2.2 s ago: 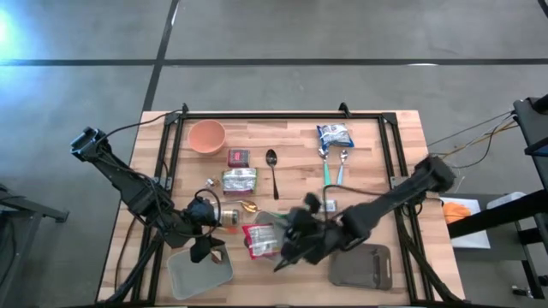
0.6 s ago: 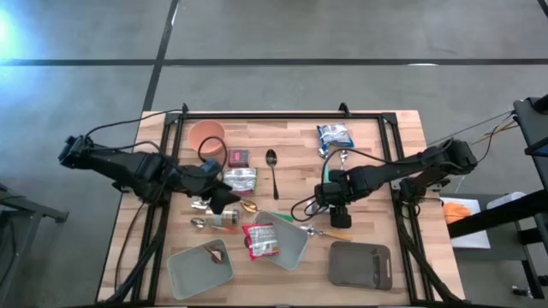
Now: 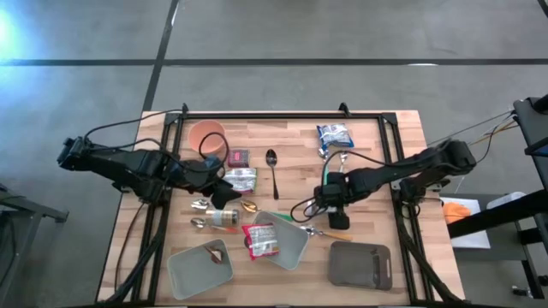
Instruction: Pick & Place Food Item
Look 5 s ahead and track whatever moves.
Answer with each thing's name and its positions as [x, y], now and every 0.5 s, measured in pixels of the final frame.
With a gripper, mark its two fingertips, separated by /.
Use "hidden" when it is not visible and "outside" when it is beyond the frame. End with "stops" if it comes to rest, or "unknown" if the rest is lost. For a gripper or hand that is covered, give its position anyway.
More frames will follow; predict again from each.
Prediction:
clear bottle with white cap: [321, 205] [319, 207] [318, 208] [307, 204] [296, 199] [284, 197] [272, 201] [269, 205] [271, 213] [269, 216] [254, 221]
robot's left gripper: [233, 186]/[241, 195] [233, 187]/[243, 195] [233, 188]/[242, 195] [235, 186]/[242, 197] [253, 177]/[252, 198] [255, 178]/[251, 201] [261, 187]/[256, 208] [265, 195]/[258, 216] [267, 201]/[259, 221] [265, 207]/[259, 220] [259, 206]/[254, 220]
robot's right gripper: [329, 215]/[328, 197] [328, 216]/[327, 198] [326, 212]/[325, 203] [323, 212]/[323, 202] [300, 207]/[300, 196] [287, 208]/[287, 197] [277, 210]/[277, 201] [276, 216]/[275, 207] [278, 221]/[277, 212] [279, 221]/[277, 213] [279, 225]/[276, 207]

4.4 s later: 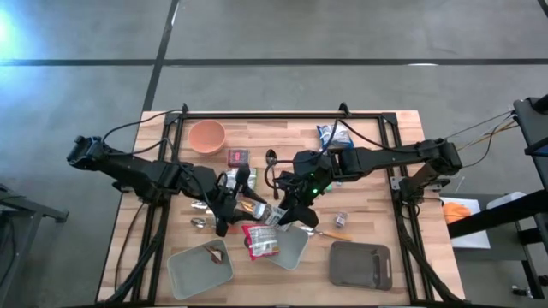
clear bottle with white cap: [271, 216] [257, 220] [242, 224] [211, 249] [179, 259] [181, 264] stops
robot's left gripper: [265, 207]/[259, 220] [262, 208]/[256, 222] [235, 211]/[229, 224] [205, 236]/[198, 249] [176, 245]/[172, 257] [181, 242]/[178, 256] [180, 256]/[176, 270] [178, 258]/[179, 271] [178, 254]/[180, 266] [179, 254]/[181, 267] [175, 252]/[177, 274]
robot's right gripper: [279, 221]/[277, 213] [278, 223]/[276, 208] [280, 222]/[280, 204] [277, 215]/[280, 198] [274, 210]/[280, 193] [275, 210]/[281, 193] [277, 212]/[283, 195] stops

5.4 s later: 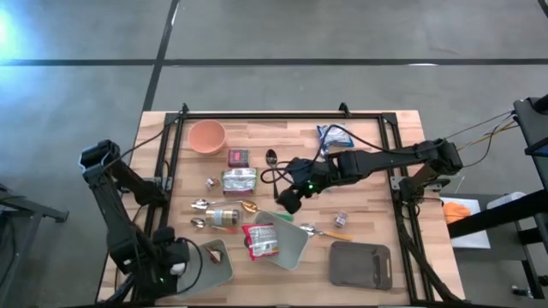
silver spoon with green handle: [325, 169] [325, 169] [325, 169] [325, 169] [325, 169] [325, 169] [325, 169] [324, 170] [330, 181] [349, 222] [361, 256]
robot's left gripper: [178, 255]/[179, 277] [193, 237]/[195, 259] [203, 212]/[204, 233] [211, 194]/[215, 213] [213, 190]/[219, 209] stops
robot's right gripper: [278, 201]/[291, 188] [305, 176]/[323, 168] [317, 173]/[335, 167] [320, 176]/[338, 170] [323, 173]/[333, 170] [322, 176]/[331, 173] [321, 172]/[324, 171] [321, 172]/[322, 171] [333, 185]/[333, 184] [355, 232]/[356, 230] [361, 259]/[361, 257]

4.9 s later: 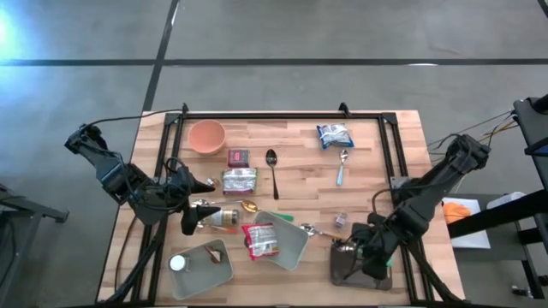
silver spoon with green handle: [365, 255] [358, 259] [359, 263] [358, 260] [359, 260] [358, 259] [358, 259] [355, 260] [352, 260] stops
dark gray cutting board: [360, 266] [360, 266] [360, 266] [360, 264] [362, 263] [361, 263] [361, 262] [358, 260] [354, 258] [353, 254] [352, 253]
robot's right gripper: [363, 256]/[363, 254] [362, 264]/[362, 262] [361, 263]/[361, 262] [361, 259]/[361, 257] [361, 255]/[361, 253] [359, 257]/[360, 251] [362, 258]/[362, 255] [357, 265]/[358, 262] [351, 259]/[352, 257] stops

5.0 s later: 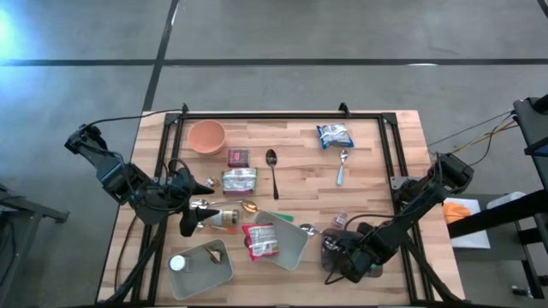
robot's right gripper: [349, 256]/[350, 253] [347, 259]/[351, 251] [346, 268]/[350, 256] [347, 260]/[352, 249] [342, 227]/[353, 220] [349, 184]/[361, 183] [338, 169]/[349, 169] [331, 176]/[342, 175] [334, 179]/[342, 178] [338, 177]/[339, 177] [331, 182]/[333, 181]

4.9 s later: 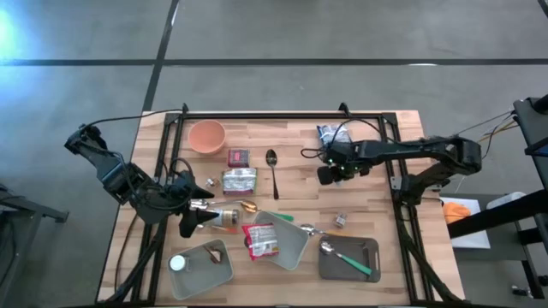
small spoon with light blue handle: [335, 168] [333, 193] [338, 240] [340, 254] [338, 256] [339, 254] [341, 252] [341, 252] [340, 250] stops
robot's right gripper: [333, 180]/[335, 179] [339, 208]/[340, 207] [352, 249]/[353, 247] [357, 270]/[357, 268] [355, 270]/[356, 268] [354, 265]/[355, 264] [356, 259]/[357, 257] [355, 260]/[356, 257] [354, 263]/[357, 254] [354, 266]/[357, 254] [355, 262]/[356, 259]

